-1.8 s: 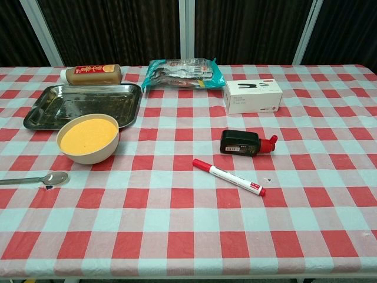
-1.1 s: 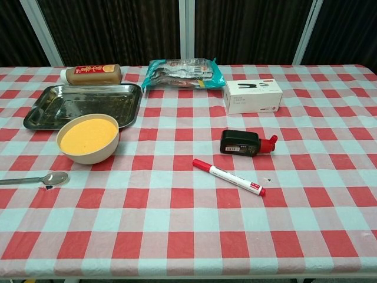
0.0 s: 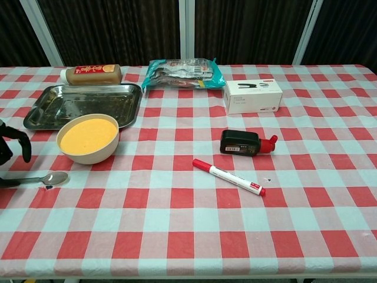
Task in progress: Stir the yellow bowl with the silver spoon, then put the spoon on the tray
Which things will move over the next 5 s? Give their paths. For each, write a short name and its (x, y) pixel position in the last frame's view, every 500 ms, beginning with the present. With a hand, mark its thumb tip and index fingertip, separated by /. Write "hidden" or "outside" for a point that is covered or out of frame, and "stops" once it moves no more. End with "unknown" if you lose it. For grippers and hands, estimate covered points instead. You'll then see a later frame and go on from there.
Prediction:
silver spoon: (32, 180) (32, 179) (28, 177) (33, 142) (55, 127) (67, 131) (67, 131) (67, 131) (66, 132) stops
five-fingered robot hand: (18, 183)/(27, 161) (20, 185)/(24, 172) (17, 181)/(18, 173) (23, 145)/(24, 138) (46, 128)/(52, 120) (52, 125)/(63, 115) (51, 124)/(60, 115) (53, 129)/(59, 122) (53, 133)/(57, 126) (50, 134)/(59, 126) (50, 133)/(57, 126)

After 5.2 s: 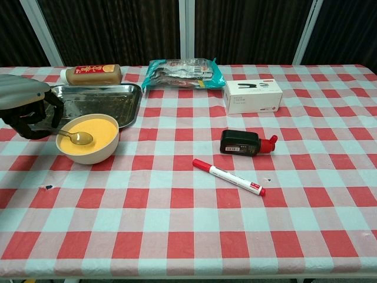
silver spoon: (62, 133) (59, 123) (61, 112) (67, 112) (76, 120) (79, 120) (74, 114) (77, 119) (76, 122) (69, 114) (62, 107)
five-fingered robot hand: (50, 133)/(54, 127) (45, 122)/(48, 116) (45, 102)/(49, 97) (51, 98)/(56, 94) (63, 108)/(69, 104) (67, 109)/(74, 105) (61, 101)/(67, 97) (65, 108)/(71, 104) (66, 114)/(72, 110) (56, 108)/(61, 103) (48, 100)/(53, 95)

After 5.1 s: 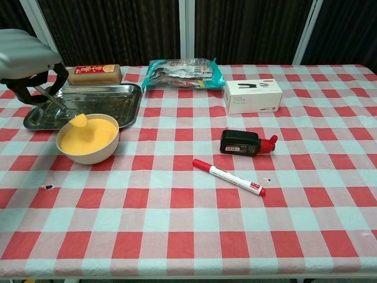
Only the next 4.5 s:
silver spoon: (61, 106) (72, 108) (70, 110) (59, 106) (65, 101) (76, 105) (75, 99) (72, 91) (79, 101) (80, 101)
five-fingered robot hand: (47, 98)/(51, 93) (58, 97)/(65, 92) (61, 99)/(68, 95) (49, 95)/(56, 91) (54, 89)/(61, 85) (61, 90)/(68, 86) (59, 88)/(64, 83) (58, 90)/(63, 83) (53, 92)/(62, 74) (27, 74)/(29, 36)

